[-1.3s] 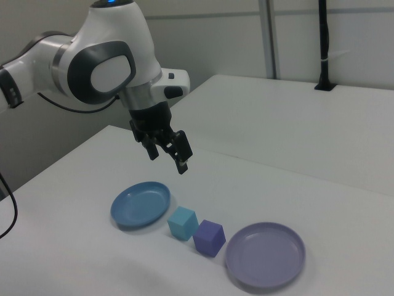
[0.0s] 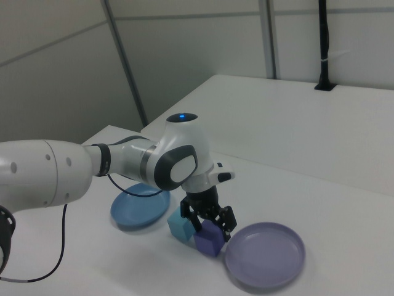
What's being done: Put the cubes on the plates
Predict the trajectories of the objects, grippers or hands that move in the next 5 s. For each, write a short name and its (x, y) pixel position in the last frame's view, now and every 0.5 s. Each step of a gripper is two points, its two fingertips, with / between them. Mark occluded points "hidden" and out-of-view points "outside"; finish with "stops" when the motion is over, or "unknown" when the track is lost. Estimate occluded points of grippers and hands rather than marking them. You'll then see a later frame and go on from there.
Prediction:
purple cube: (209, 238) (210, 238) (211, 238) (212, 238) (216, 234) (236, 227) (262, 250) stops
light blue cube: (183, 223) (183, 223) (183, 223) (183, 223) (183, 223) (183, 223) (183, 223) (183, 223) (183, 221) (183, 212) (183, 204)
gripper: (227, 240)/(200, 232) (226, 234)/(200, 226) (223, 233)/(197, 226) (222, 242)/(201, 236) (220, 237)/(205, 231) (246, 233)/(232, 223) (269, 257)/(254, 242) (257, 227)/(238, 207) (201, 209)/(181, 197) (193, 225)/(171, 219) (193, 226)/(180, 221)

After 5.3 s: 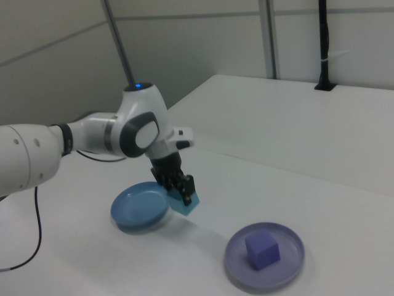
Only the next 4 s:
light blue cube: (183, 199) (162, 201) (141, 204) stops
gripper: (189, 205)/(175, 199) (148, 190)/(136, 186) (146, 208)/(134, 204) (141, 177)/(122, 171) (142, 157)/(120, 149) (173, 188)/(149, 174) (182, 187)/(157, 175) (187, 186)/(162, 174) (195, 181)/(169, 166)

